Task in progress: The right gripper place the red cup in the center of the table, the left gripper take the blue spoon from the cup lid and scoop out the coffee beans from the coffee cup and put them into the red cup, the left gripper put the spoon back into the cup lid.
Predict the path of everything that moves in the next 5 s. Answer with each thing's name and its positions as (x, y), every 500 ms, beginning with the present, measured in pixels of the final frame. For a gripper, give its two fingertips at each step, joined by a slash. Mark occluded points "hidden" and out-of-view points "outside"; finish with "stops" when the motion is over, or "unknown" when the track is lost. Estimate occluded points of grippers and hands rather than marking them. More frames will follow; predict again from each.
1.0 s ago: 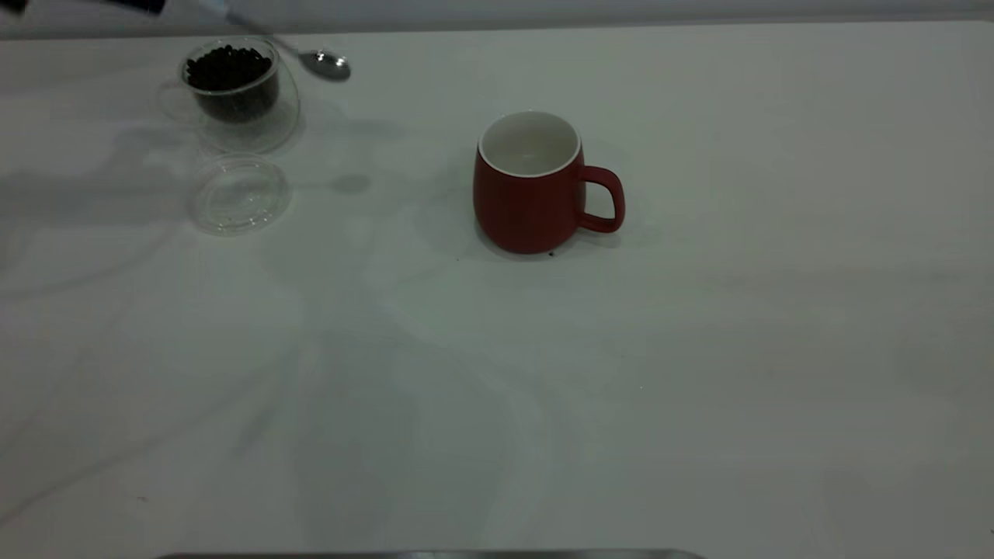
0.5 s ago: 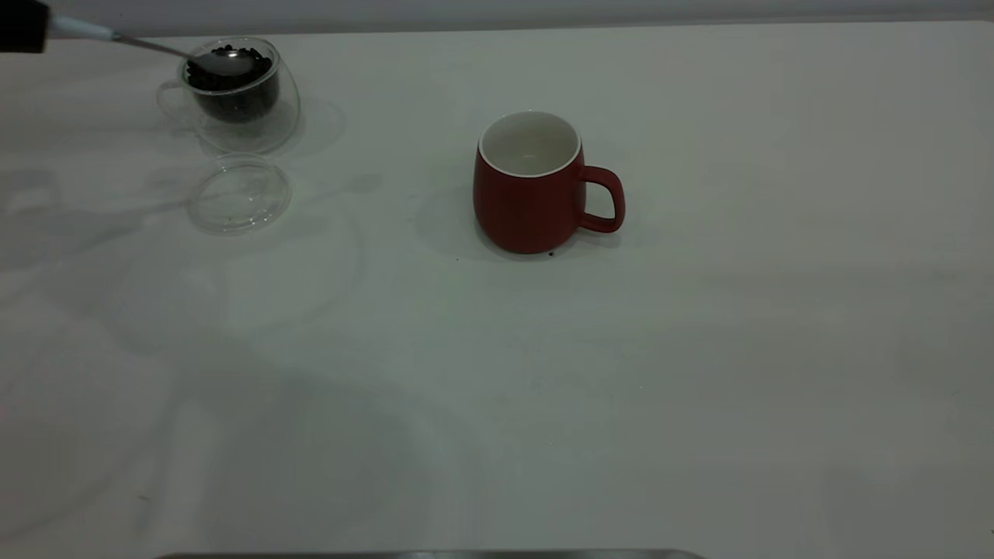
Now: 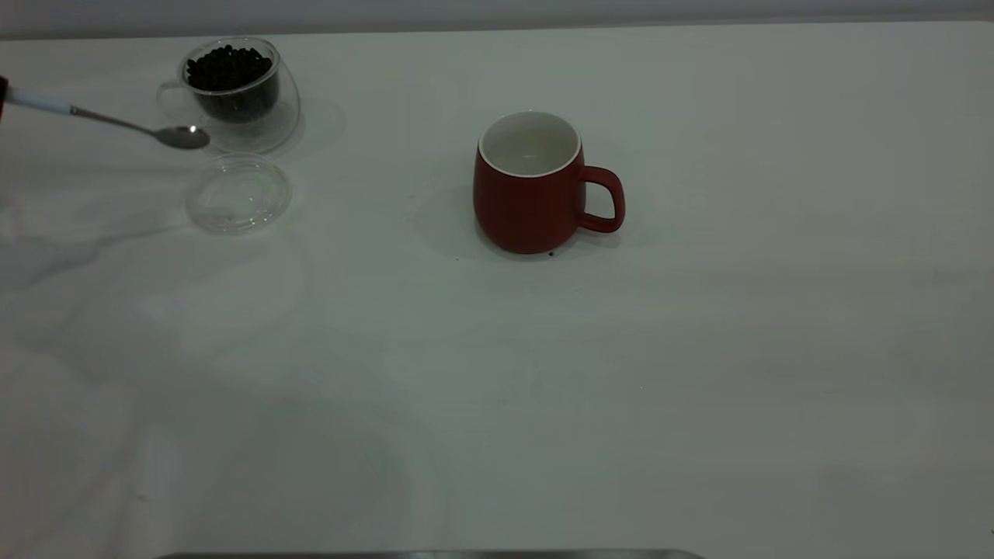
blue-handled metal spoon: (89, 115) (113, 136) (139, 159) (178, 183) (186, 182) (186, 188) (192, 197) (199, 206) stops
robot's left gripper: outside (38, 149)/(40, 137) (59, 166)/(60, 154) (107, 187)/(110, 176) (116, 188)/(119, 177) (108, 205)/(122, 169) (88, 230)/(110, 188) outside outside outside outside

